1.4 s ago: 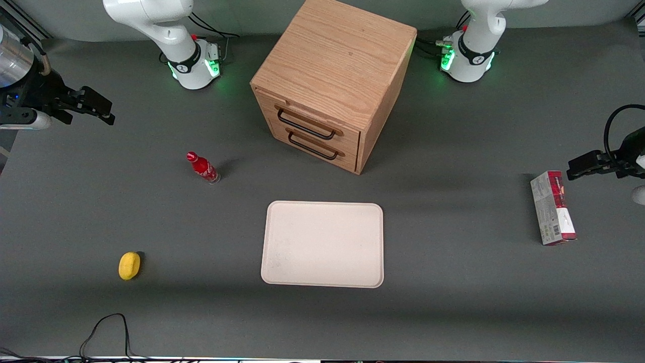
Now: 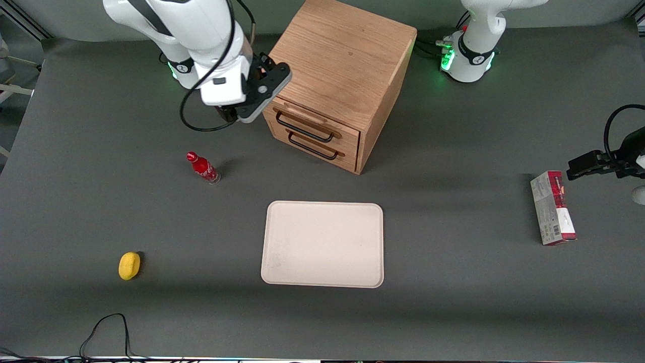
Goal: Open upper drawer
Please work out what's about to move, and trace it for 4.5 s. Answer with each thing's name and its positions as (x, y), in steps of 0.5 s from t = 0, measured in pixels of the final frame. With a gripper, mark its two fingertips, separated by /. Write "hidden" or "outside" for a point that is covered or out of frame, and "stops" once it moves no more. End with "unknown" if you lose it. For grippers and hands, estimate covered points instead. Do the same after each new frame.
upper wooden drawer with black handle: (326, 87) (326, 87) (326, 87) (326, 87) (319, 100) (299, 136) (285, 159) stops
gripper: (245, 119)/(271, 91) (276, 140)/(294, 110) (286, 155)/(301, 126) (288, 159)/(302, 130) (281, 172)/(293, 143) (252, 210)/(264, 180) (229, 237)/(246, 207) (203, 246)/(226, 213) (134, 206)/(171, 184) (85, 134)/(121, 130)

